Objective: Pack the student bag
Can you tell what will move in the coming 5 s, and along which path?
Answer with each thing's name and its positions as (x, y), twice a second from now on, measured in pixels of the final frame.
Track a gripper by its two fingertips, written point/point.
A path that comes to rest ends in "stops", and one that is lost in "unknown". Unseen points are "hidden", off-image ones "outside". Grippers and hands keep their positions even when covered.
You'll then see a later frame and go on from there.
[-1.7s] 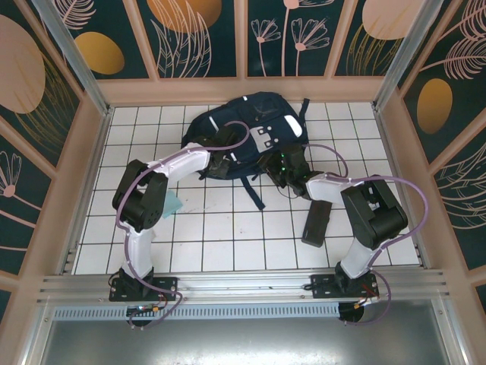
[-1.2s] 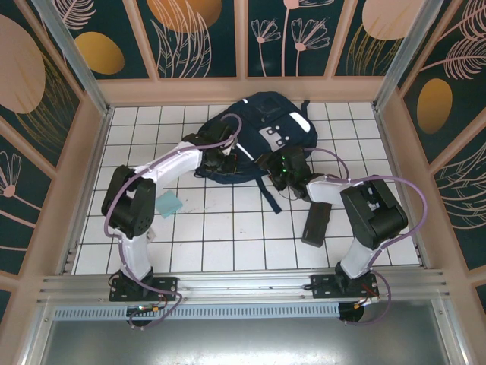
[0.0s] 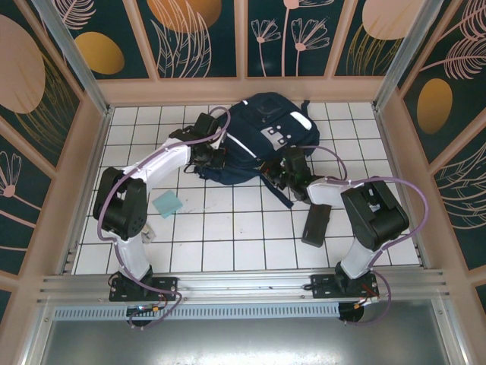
left gripper: (223, 165)/(218, 167) (235, 166)/(233, 171) (250, 164)/(248, 170) (258, 162)/(256, 168) (258, 162)/(257, 169) (252, 163)/(251, 169) (252, 162)/(251, 168) (249, 159)/(248, 165) (247, 159)/(247, 165) (252, 170)/(250, 177) (255, 163)/(253, 170)
right gripper: (260, 167)/(262, 170) (272, 160)/(274, 164) (289, 147)/(287, 154) (278, 150)/(284, 164) (271, 155)/(278, 167) (267, 156)/(273, 167) (266, 155)/(271, 165) (265, 153)/(269, 162) (264, 152)/(268, 158) (262, 149)/(266, 156) (263, 145)/(266, 152)

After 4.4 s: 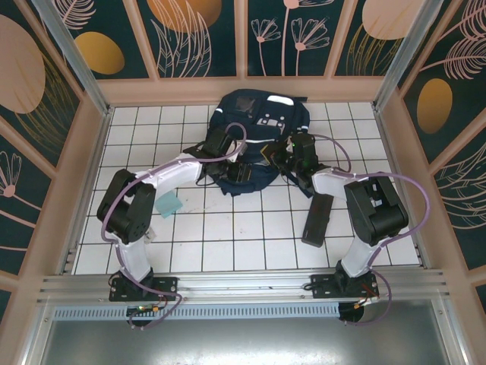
left gripper: (251, 172)/(249, 179) (254, 165)/(252, 171) (255, 160)/(254, 166) (254, 160)/(253, 165) (254, 159)/(253, 164) (256, 155)/(254, 161) (258, 151)/(256, 158) (262, 152)/(260, 159) (264, 157)/(263, 165) (258, 158)/(257, 165) (251, 158)/(249, 164)
right gripper: (262, 150)/(266, 157) (263, 146)/(266, 152) (264, 142)/(267, 148) (264, 139)/(267, 145) (264, 140)/(267, 146) (263, 142)/(266, 148) (262, 143)/(265, 149) (260, 144)/(263, 150) (257, 142)/(260, 148) stops

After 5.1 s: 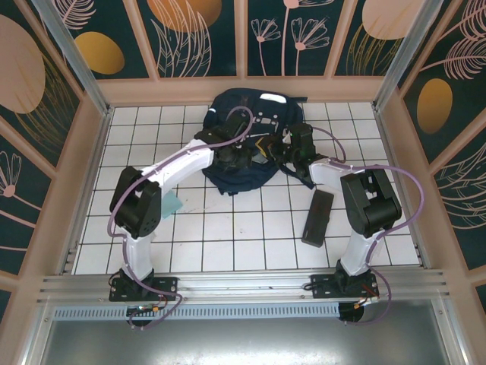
left gripper: (250, 158)/(248, 164) (249, 157)/(246, 163) (248, 156)/(245, 162) (247, 156)/(244, 162) (245, 159)/(243, 165) (245, 158)/(244, 165) (247, 155)/(248, 162) (248, 157)/(246, 163) (245, 158)/(242, 164) (242, 157)/(239, 164) (239, 155)/(236, 162)
right gripper: (256, 142)/(259, 148) (256, 141)/(259, 147) (255, 139)/(258, 146) (254, 139)/(257, 145) (247, 143)/(249, 149) (241, 144)/(244, 149) stops

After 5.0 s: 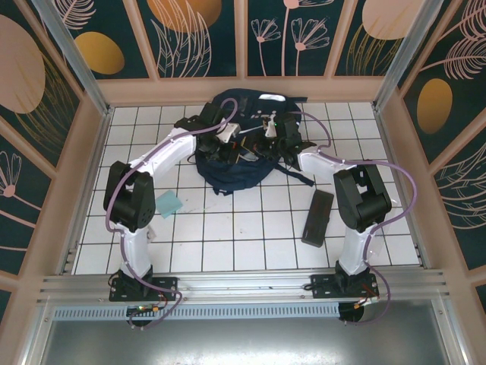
left gripper: (239, 155)/(236, 162) (235, 153)/(232, 160) (242, 155)/(241, 162) (248, 157)/(248, 163) (248, 158)/(248, 164) (246, 158)/(245, 164) (242, 158)/(240, 164) (233, 150)/(232, 156) (234, 148)/(233, 155) (241, 146)/(240, 154) (260, 140)/(260, 148)
right gripper: (242, 142)/(245, 148) (243, 144)/(245, 149) (243, 144)/(245, 149) (242, 142)/(245, 148) (242, 141)/(245, 146) (242, 141)/(245, 146) (242, 141)/(245, 147) (244, 144)/(246, 149) (248, 133)/(250, 139) (252, 123)/(255, 128) (253, 123)/(255, 129)

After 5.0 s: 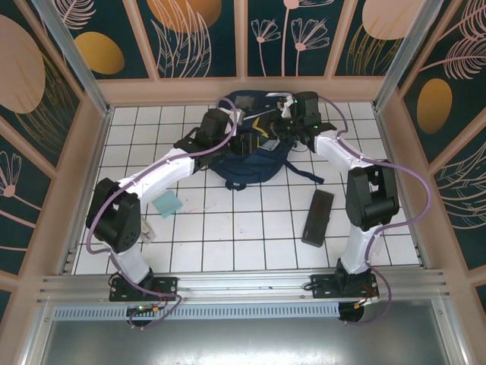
left gripper: (260, 140)/(260, 148) (262, 148)/(261, 156) (252, 157)/(250, 165) (246, 151)/(244, 158) (252, 154)/(250, 162) (259, 148)/(257, 156) (253, 149)/(251, 155) (253, 151)/(251, 158) (259, 150)/(258, 156) (259, 144)/(258, 150) (257, 145)/(256, 150)

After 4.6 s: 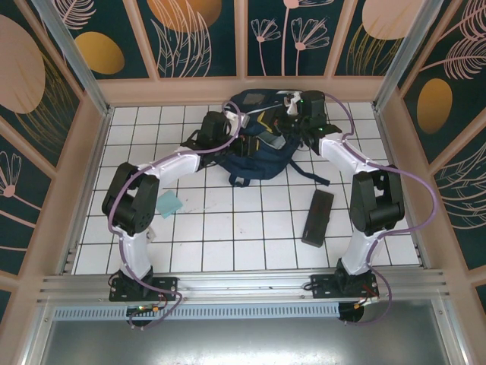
navy blue backpack: (258, 134) (257, 135) (257, 136) (256, 137) (256, 137) (256, 138) (255, 143) stops
left gripper: (259, 143)/(257, 148) (257, 146)/(255, 151) (254, 148)/(253, 153) (246, 149)/(245, 154) (236, 150)/(235, 154) (227, 150)/(226, 154) (233, 160)/(232, 164) (237, 163)/(236, 167) (240, 163)/(239, 167) (230, 161)/(229, 164) (215, 145)/(215, 150)
right gripper: (258, 118)/(260, 123) (258, 120)/(260, 126) (258, 123)/(260, 128) (257, 124)/(260, 129) (257, 125)/(259, 130) (257, 126)/(259, 131) (259, 126)/(261, 131) stops

